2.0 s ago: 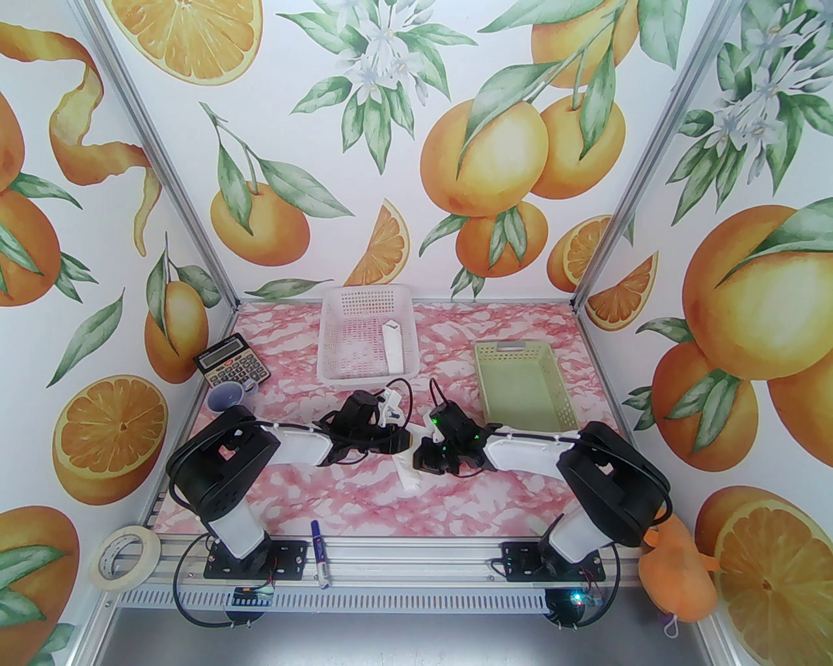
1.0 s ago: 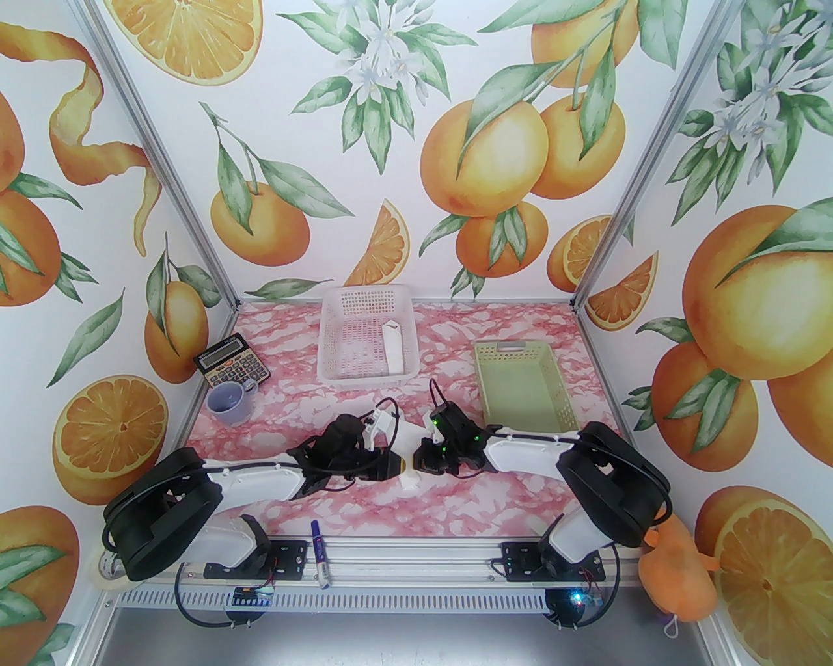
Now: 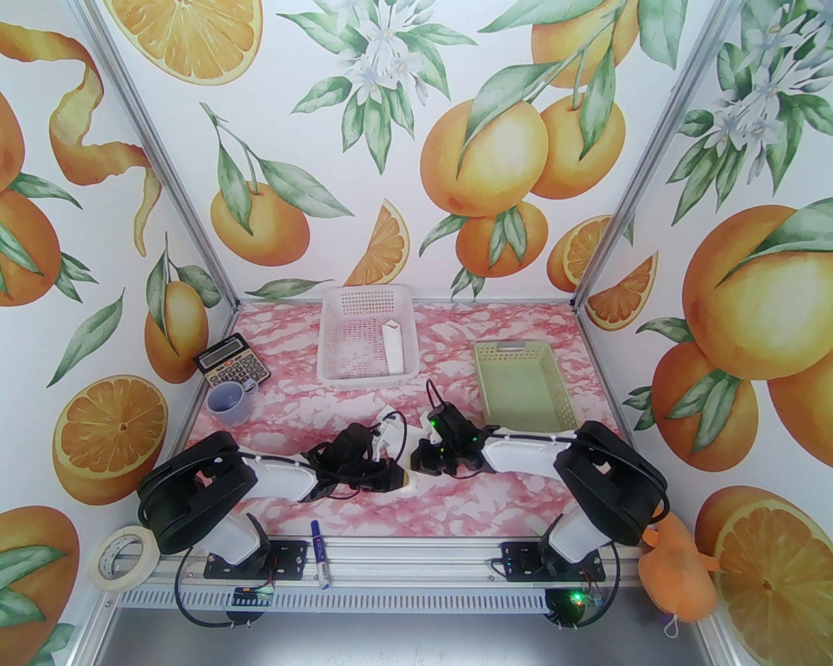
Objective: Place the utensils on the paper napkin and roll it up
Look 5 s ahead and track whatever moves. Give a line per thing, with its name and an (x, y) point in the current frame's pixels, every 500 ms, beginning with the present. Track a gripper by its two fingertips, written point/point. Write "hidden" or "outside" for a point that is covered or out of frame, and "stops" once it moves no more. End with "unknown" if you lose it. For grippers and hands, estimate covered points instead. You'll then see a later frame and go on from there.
left gripper: (409, 480)/(409, 476) (407, 484)/(407, 480) (406, 488)/(406, 484) (404, 493)/(404, 489) (404, 493)/(404, 489) (400, 477)/(400, 472) (396, 461)/(396, 456) (393, 447)/(393, 442) (392, 443)/(392, 439) (389, 436)/(389, 432) (389, 437)/(389, 432)

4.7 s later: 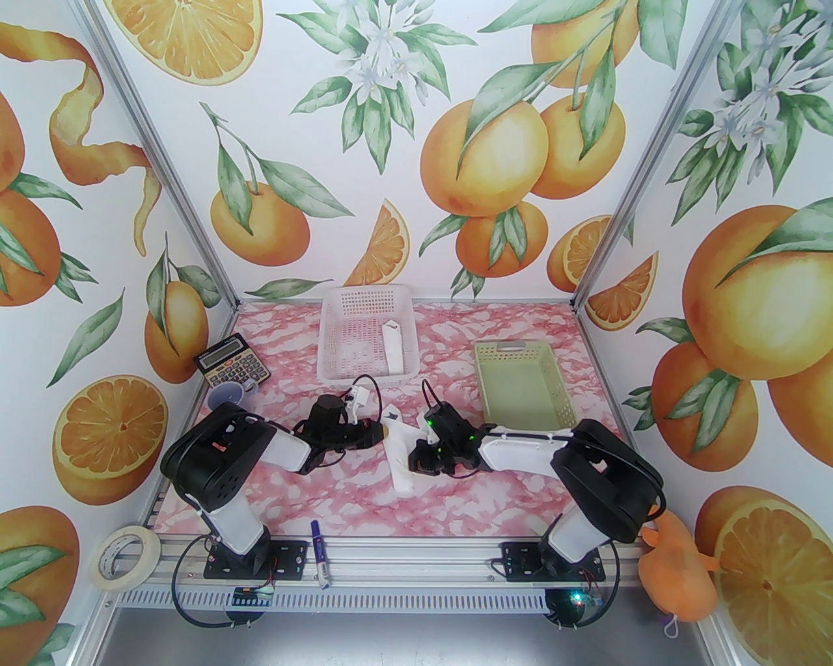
white paper napkin: (401, 453) (401, 453) (401, 453) (401, 453) (402, 453) (402, 453) (402, 453) (402, 453) (405, 451) (407, 446) (405, 428)
left gripper: (388, 433)/(388, 429) (390, 439)/(390, 434) (392, 444)/(392, 439) (393, 447)/(392, 441) (394, 450)/(392, 444) (395, 452)/(392, 446) (397, 451)/(395, 445) (398, 450)/(396, 444) (401, 448)/(400, 444) (400, 445)/(399, 441) (398, 431)/(396, 427)
right gripper: (409, 471)/(409, 466) (409, 471)/(409, 466) (409, 471)/(409, 466) (409, 471)/(409, 466) (409, 471)/(409, 466) (409, 471)/(409, 466) (409, 471)/(409, 466) (409, 470)/(409, 465) (409, 470)/(409, 464) (418, 460)/(418, 454) (426, 439)/(426, 434)

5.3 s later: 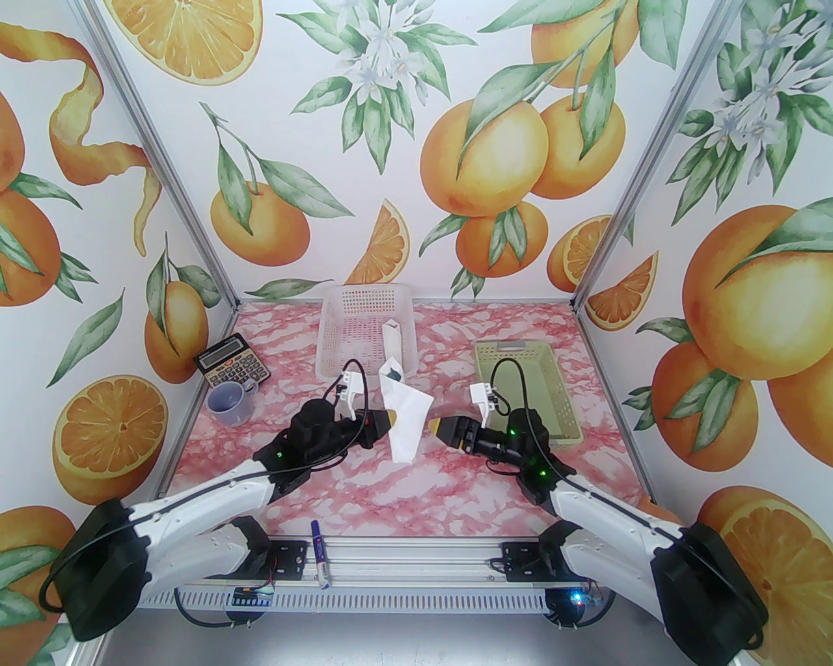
white paper napkin: (404, 412) (408, 381) (411, 362) (413, 362) (414, 361) (414, 360) (414, 360) (412, 360) (408, 364) stops
teal plastic utensils: (400, 411) (404, 381) (407, 362) (409, 360) (410, 360) (410, 359) (410, 358) (408, 359) (403, 364) stops
left gripper: (397, 418)/(396, 414) (401, 392)/(400, 388) (405, 376)/(403, 372) (407, 374)/(406, 370) (407, 377)/(405, 369) (404, 385)/(398, 369) (400, 393)/(392, 368) (400, 394)/(391, 369) (403, 385)/(399, 371) (406, 377)/(405, 373) (406, 377)/(404, 374)
right gripper: (428, 425)/(429, 421) (427, 422)/(432, 406) (421, 415)/(431, 393) (413, 406)/(423, 390) (413, 401)/(416, 396) (413, 400)/(416, 396) (413, 399)/(416, 395) (411, 399)/(415, 396) (408, 403)/(412, 399) (407, 407)/(411, 400) (418, 405)/(426, 384)

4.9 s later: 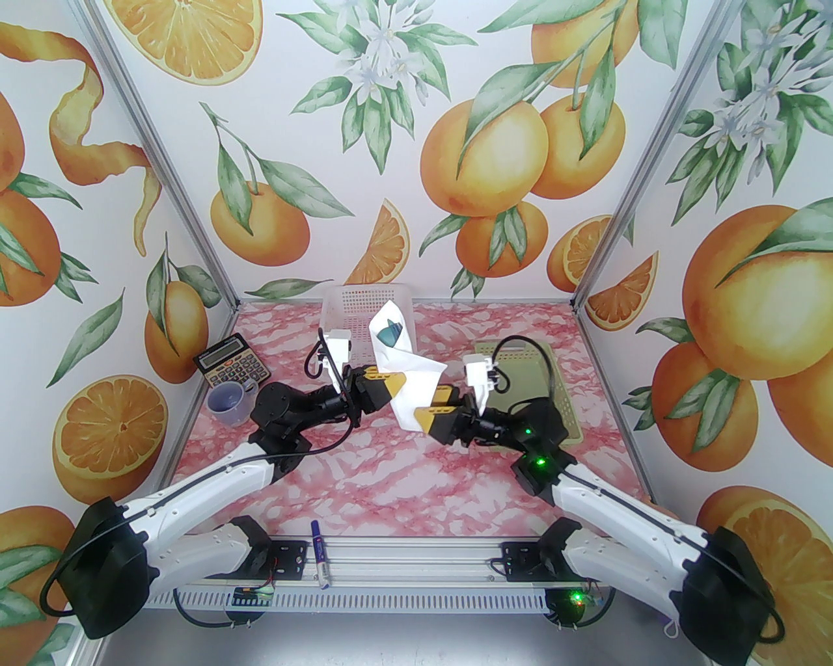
right gripper: (414, 411)/(423, 390) (435, 382)/(439, 356) (430, 362)/(432, 356) (429, 356)/(432, 353) (420, 351)/(423, 347) (405, 354)/(407, 349) (408, 365)/(410, 360) (411, 376)/(413, 371) (414, 388)/(416, 382) (430, 375)/(432, 352) (430, 349)/(433, 339)

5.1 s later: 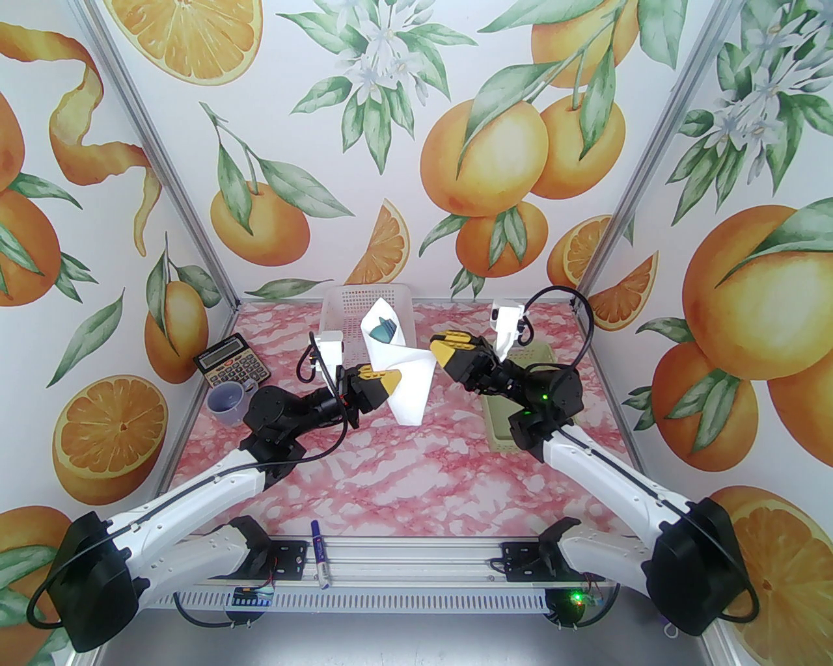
right gripper: (429, 343)/(432, 337) (428, 340)/(431, 336) (412, 336)/(415, 332) (401, 334)/(404, 330) (399, 334)/(402, 329) (397, 333)/(400, 328) (405, 341)/(407, 337) (418, 356)/(420, 351) (446, 362)/(451, 354) (420, 384)/(423, 372) (409, 383)/(413, 372)

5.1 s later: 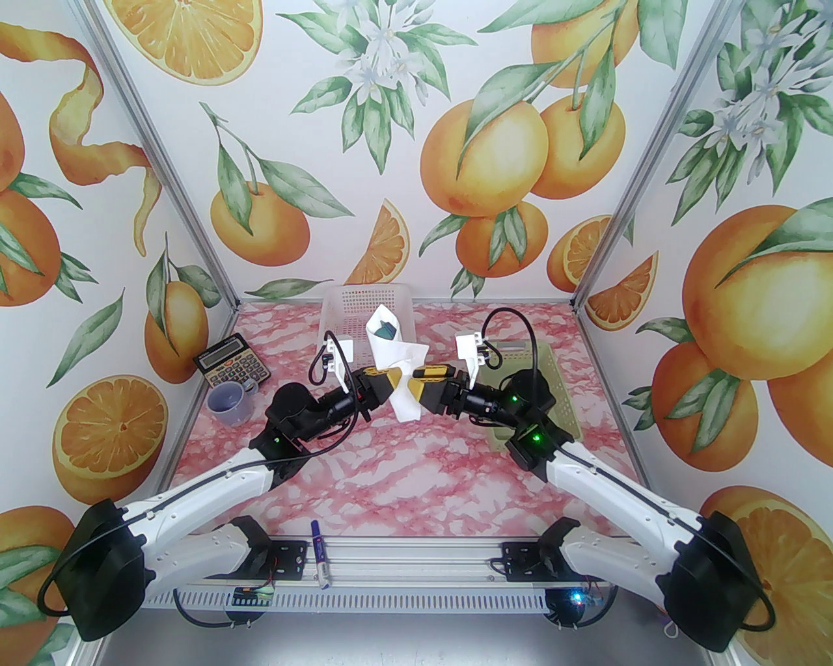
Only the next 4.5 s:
right gripper: (407, 382)/(413, 371) (404, 372)/(410, 360) (398, 361)/(405, 349) (397, 352)/(402, 341) (396, 350)/(403, 340) (394, 351)/(403, 340) (393, 351)/(404, 340) (408, 361)/(416, 350) (423, 371)/(428, 361) (414, 381)/(420, 370)

